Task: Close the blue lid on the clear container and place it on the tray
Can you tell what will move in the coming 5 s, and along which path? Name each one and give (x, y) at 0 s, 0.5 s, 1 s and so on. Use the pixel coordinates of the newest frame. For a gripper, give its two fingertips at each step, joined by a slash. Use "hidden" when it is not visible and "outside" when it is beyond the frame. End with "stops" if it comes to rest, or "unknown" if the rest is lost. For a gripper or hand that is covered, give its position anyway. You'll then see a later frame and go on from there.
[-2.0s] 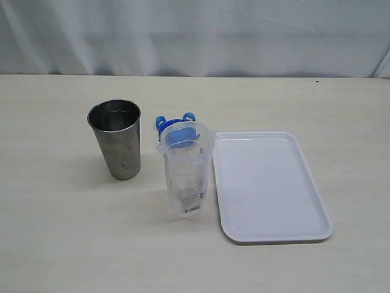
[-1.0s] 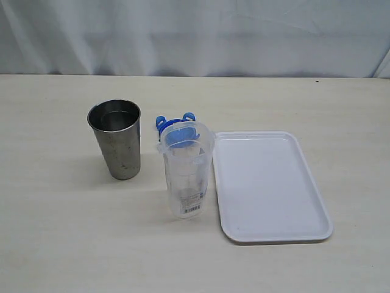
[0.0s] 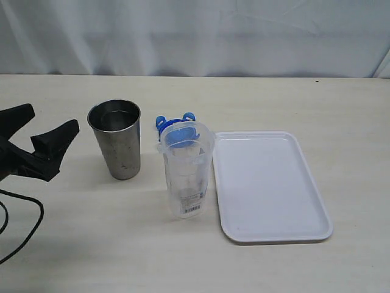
stainless steel cup: (116, 138) (116, 138) (116, 138) (116, 138) (116, 138) (117, 137) (119, 136) (122, 127) (128, 102) (156, 79) (164, 85)
robot's left gripper: (36, 110)/(77, 125) (40, 112)/(89, 135) (74, 132)/(113, 155) (104, 129)/(136, 156) (118, 118)/(149, 144) (117, 118)/(148, 142) (123, 122)/(146, 142) (126, 118)/(149, 138) (126, 88)/(150, 108) (165, 64)/(188, 90) (171, 68)/(191, 101)

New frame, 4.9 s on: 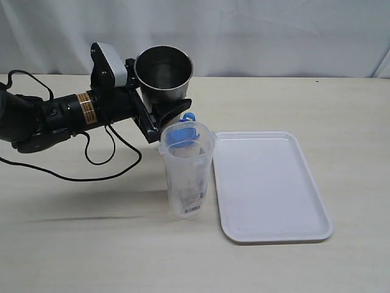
stainless steel cup: (163, 85) (165, 87) (167, 88) (168, 89) (169, 91) (171, 93) (172, 93) (172, 93) (172, 94) (172, 94) (152, 78)
robot's left gripper: (171, 69)/(191, 101) (173, 69)/(191, 105) (175, 69)/(191, 108) (176, 69)/(191, 110) (178, 71)/(191, 114) (179, 71)/(190, 114) (179, 70)/(190, 114) (178, 67)/(189, 111) (178, 67)/(189, 111) (179, 66)/(188, 111) (174, 68)/(190, 108)

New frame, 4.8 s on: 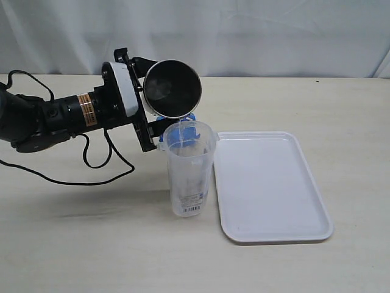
stainless steel cup: (171, 91) (123, 58) (101, 45) (117, 63) (126, 74) stops
robot's left gripper: (177, 67)/(190, 110) (133, 48)/(163, 70) (91, 33)/(121, 39) (122, 59)/(148, 64) (123, 64)/(148, 71) (122, 65)/(147, 72) (122, 67)/(149, 77) (123, 75)/(156, 87) (118, 78)/(152, 89) (88, 98)/(125, 108) (6, 74)/(62, 86)

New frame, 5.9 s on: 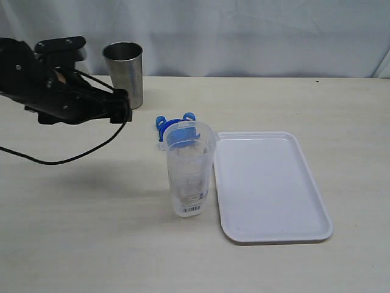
blue lid: (178, 131) (178, 131) (178, 131) (178, 131) (178, 131) (178, 131) (178, 131) (178, 131) (175, 130) (168, 127) (153, 139)
robot's left gripper: (81, 117)/(132, 117) (108, 101)/(141, 106) (113, 102)/(145, 107) (125, 102)/(149, 107) (144, 114)/(165, 119) (155, 114)/(170, 117) (148, 117)/(163, 120) (152, 116)/(167, 119) (155, 120)/(170, 124) (157, 123)/(161, 123) (139, 127)/(142, 129)

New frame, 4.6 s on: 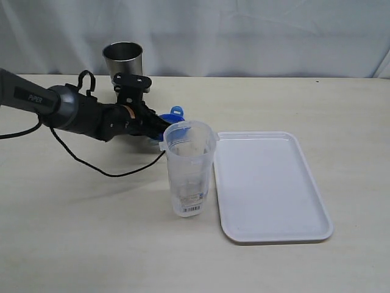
blue lid: (167, 127) (149, 142) (133, 159) (119, 176) (121, 182) stops
robot's left gripper: (152, 122)/(156, 123) (136, 130)/(139, 131) (113, 150)/(118, 151) (97, 166)/(105, 168) (93, 159)/(111, 165) (86, 156)/(97, 161) (93, 144)/(102, 145) (112, 149)/(120, 159) (105, 161)/(114, 172) (105, 159)/(113, 170) (105, 159)/(110, 165)

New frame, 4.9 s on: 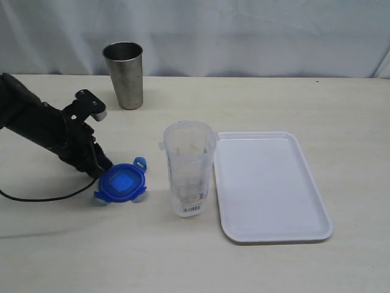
blue lid: (121, 182) (116, 185) (111, 170) (114, 112) (165, 63) (193, 72) (193, 82) (166, 90) (185, 109) (186, 106) (184, 101)
robot's left gripper: (104, 158)/(111, 167) (108, 163)/(110, 166) (105, 151)/(106, 152) (93, 84)/(94, 85) (166, 37)/(167, 39) (179, 49)/(179, 51) (186, 60)/(186, 62) (159, 73)/(159, 75) (180, 88)/(180, 90) (178, 79)/(178, 81) (179, 81)/(179, 83)

